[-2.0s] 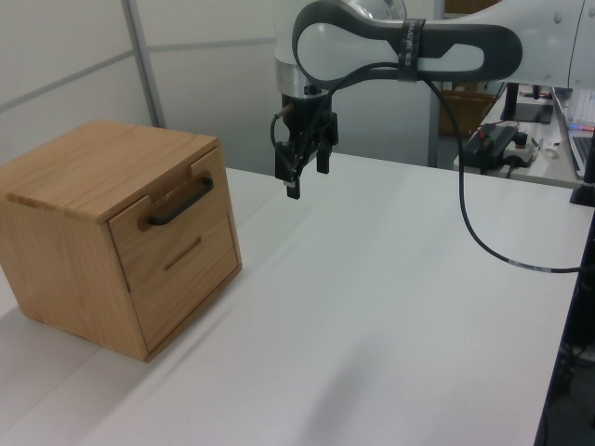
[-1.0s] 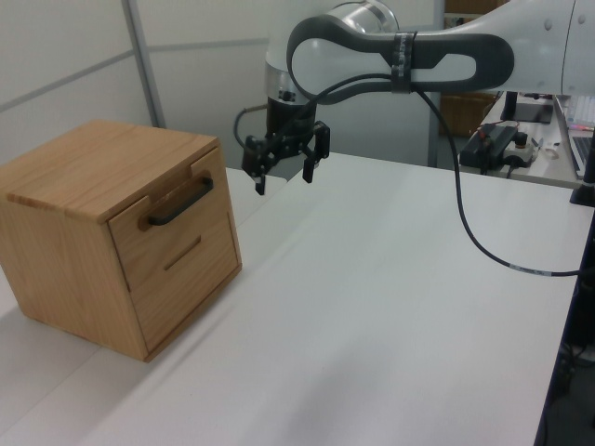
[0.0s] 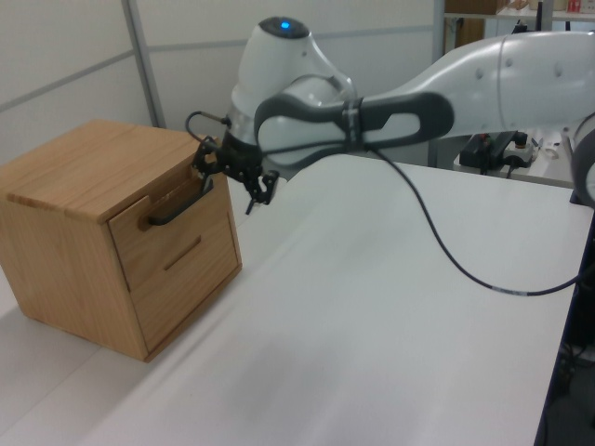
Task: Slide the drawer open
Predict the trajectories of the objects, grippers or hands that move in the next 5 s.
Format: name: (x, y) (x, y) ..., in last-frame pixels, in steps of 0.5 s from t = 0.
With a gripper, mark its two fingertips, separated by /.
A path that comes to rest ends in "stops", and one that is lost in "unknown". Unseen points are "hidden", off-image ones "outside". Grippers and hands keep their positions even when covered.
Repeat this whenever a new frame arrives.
wooden drawer with black handle: (126, 203) (126, 203) (126, 203) (128, 203) (146, 211) (173, 219) (201, 226) (220, 231) (227, 235) stops
gripper: (249, 210)/(207, 188) (216, 211)/(180, 189) (199, 205)/(184, 196) (196, 208)/(192, 206) (218, 217)/(214, 215) (253, 226)/(249, 224) (286, 231)/(282, 230) (310, 236)/(306, 234) (332, 229)/(309, 222) (355, 229)/(304, 221) (372, 210)/(330, 228)

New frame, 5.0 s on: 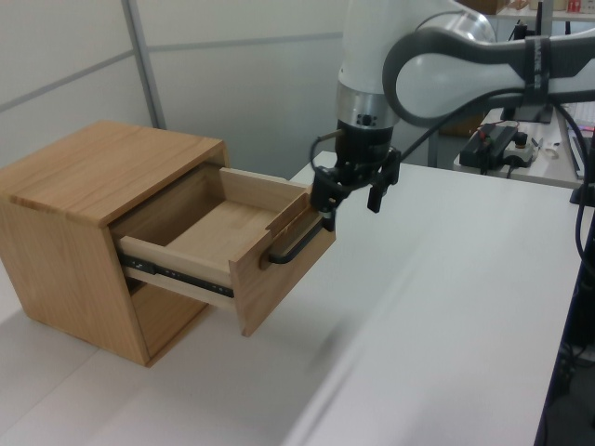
gripper: (372, 210)/(330, 228) (383, 199)/(360, 226) (380, 188)/(357, 215) (376, 189)/(353, 216) (373, 182)/(350, 209) (360, 173)/(336, 199) stops

